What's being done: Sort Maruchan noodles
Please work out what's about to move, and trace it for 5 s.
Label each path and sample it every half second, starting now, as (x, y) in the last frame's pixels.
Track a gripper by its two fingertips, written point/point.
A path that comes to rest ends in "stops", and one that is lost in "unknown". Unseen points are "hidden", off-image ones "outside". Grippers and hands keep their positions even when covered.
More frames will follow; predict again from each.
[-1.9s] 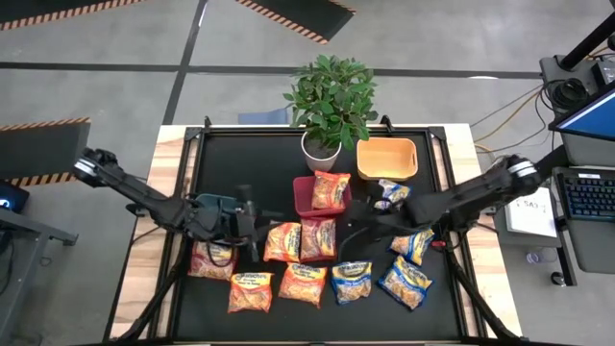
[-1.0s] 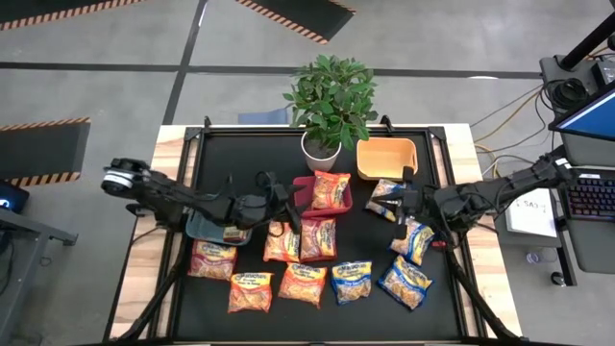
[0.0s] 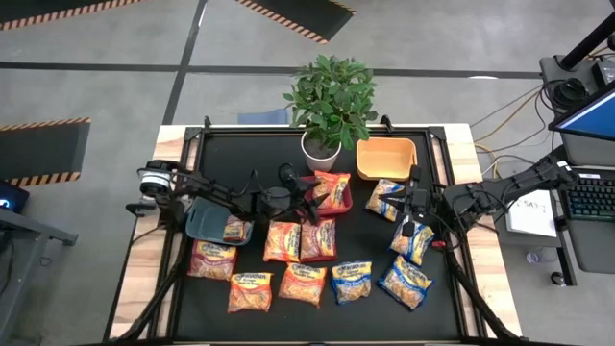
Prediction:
left gripper: (322, 181)/(330, 194) (318, 177)/(326, 186) (318, 179)/(326, 185) (320, 179)/(325, 183) (321, 180)/(325, 182) (323, 178)/(325, 181) (326, 186)/(328, 189) stops
right gripper: (379, 196)/(381, 199) (379, 196)/(381, 199) (379, 196)/(381, 199) (379, 196)/(381, 199) (379, 196)/(381, 199) (379, 196)/(381, 199) (372, 193)/(374, 198) (359, 190)/(358, 198) (346, 187)/(342, 198) (340, 187)/(338, 200) (336, 188)/(337, 201)

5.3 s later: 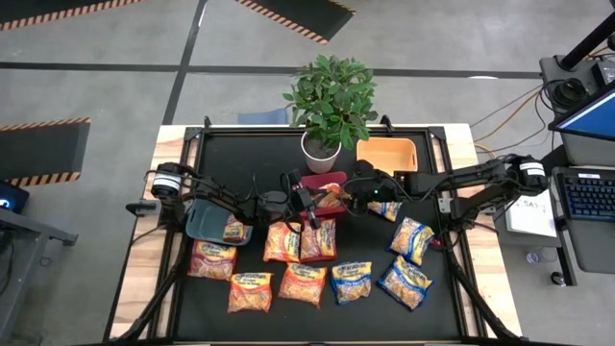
left gripper: (327, 189)/(329, 192) (321, 186)/(327, 193) (307, 176)/(323, 187) (301, 180)/(316, 189) (298, 185)/(311, 193) (297, 192)/(307, 202) (296, 200)/(304, 213) (299, 217)/(305, 229) (298, 222)/(302, 236) (297, 228)/(299, 243) (298, 226)/(299, 243)
right gripper: (336, 189)/(337, 200) (336, 192)/(337, 196) (340, 183)/(341, 186) (333, 189)/(335, 193) (329, 192)/(331, 197) (329, 190)/(331, 198) (334, 190)/(334, 202) (354, 204)/(352, 219) (368, 198)/(367, 213) (383, 192)/(382, 207) (391, 190)/(391, 206)

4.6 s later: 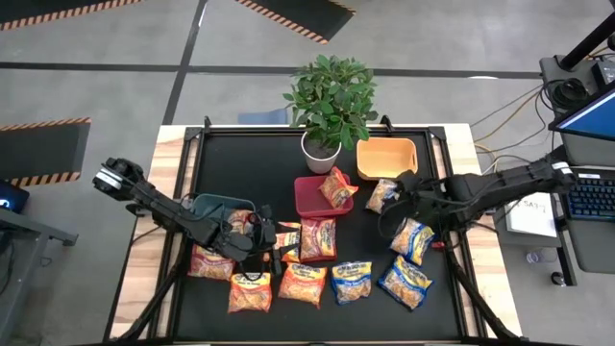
blue noodle packet: (387, 199) (387, 199) (386, 199) (378, 201) (375, 202) (372, 202) (367, 206) (360, 213) (360, 218) (359, 221) (358, 225)
left gripper: (297, 229)/(298, 244) (298, 226)/(299, 242) (298, 216)/(300, 229) (293, 210)/(297, 225) (293, 210)/(297, 225) (293, 210)/(297, 224) (293, 210)/(297, 224) (294, 212)/(298, 227) (301, 221)/(303, 235) (314, 224)/(316, 236) (328, 228)/(330, 237)
right gripper: (386, 191)/(385, 206) (392, 190)/(392, 207) (389, 194)/(390, 204) (380, 198)/(381, 205) (378, 198)/(379, 205) (376, 198)/(378, 205) (374, 200)/(377, 208) (374, 205)/(376, 215) (376, 209)/(378, 220) (370, 214)/(372, 226) (363, 220)/(365, 233)

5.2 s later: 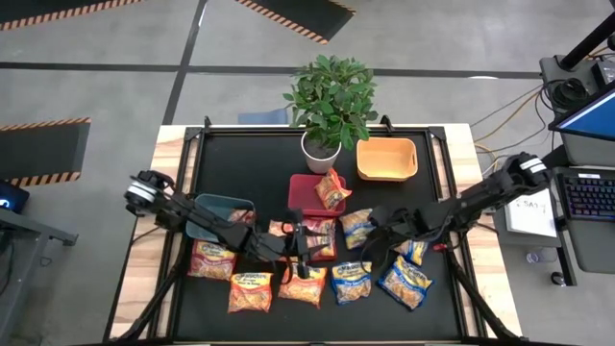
blue noodle packet: (358, 228) (361, 229) (361, 229) (361, 229) (361, 230) (359, 230) (357, 231) (355, 233) (364, 227) (389, 185) (405, 161)
left gripper: (332, 235)/(332, 243) (339, 234)/(340, 245) (350, 233)/(348, 244) (351, 234)/(349, 242) (350, 235)/(349, 239) (349, 235)/(348, 240) (348, 236)/(347, 240) (343, 235)/(343, 240) (324, 226)/(324, 237) (299, 217)/(300, 229) (297, 213)/(299, 223)
right gripper: (368, 220)/(367, 235) (382, 221)/(383, 236) (385, 216)/(387, 232) (375, 220)/(382, 235) (367, 222)/(378, 233) (363, 224)/(371, 232) (360, 226)/(365, 232) (357, 228)/(361, 232) (364, 221)/(367, 224) (388, 183)/(391, 186) (400, 161)/(404, 162)

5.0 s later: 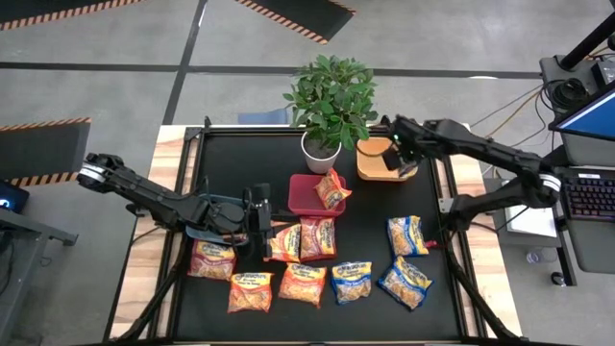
left gripper: (297, 213)/(299, 223) (297, 213)/(299, 223) (297, 212)/(299, 222) (297, 213)/(299, 222) (296, 220)/(297, 229) (290, 245)/(290, 256) (286, 248)/(286, 262) (281, 251)/(281, 268) stops
right gripper: (400, 161)/(404, 162) (399, 159)/(404, 160) (400, 159)/(405, 160) (395, 160)/(407, 158) (390, 161)/(402, 164) (379, 171)/(386, 185) (374, 178)/(384, 190) (370, 184)/(382, 195) (362, 192)/(374, 202) (351, 200)/(360, 209) (340, 209)/(347, 217)

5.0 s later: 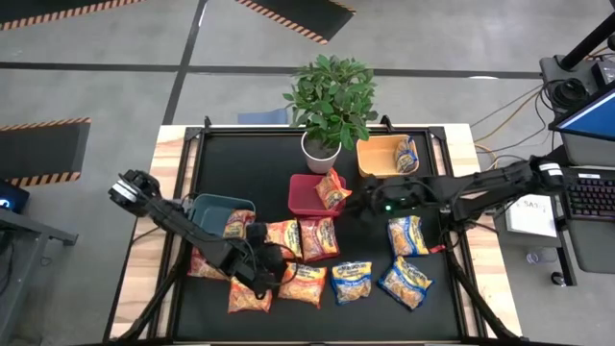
orange noodle packet: (250, 292) (250, 292) (250, 292) (250, 293) (250, 295) (250, 296) (250, 296) (249, 299) (247, 302) (243, 307) (242, 308)
left gripper: (278, 250)/(281, 267) (279, 251)/(280, 269) (279, 253)/(280, 271) (280, 252)/(280, 272) (280, 251)/(280, 273) (280, 250)/(281, 275) (277, 250)/(276, 272) (276, 250)/(275, 272) (278, 253)/(274, 281) (279, 255)/(270, 294) (279, 255)/(271, 294)
right gripper: (340, 209)/(347, 217) (322, 216)/(330, 229) (304, 223)/(313, 242) (299, 226)/(307, 246) (296, 227)/(304, 247) (293, 228)/(302, 249) (292, 228)/(300, 249) (293, 230)/(298, 247) (292, 235)/(295, 243) stops

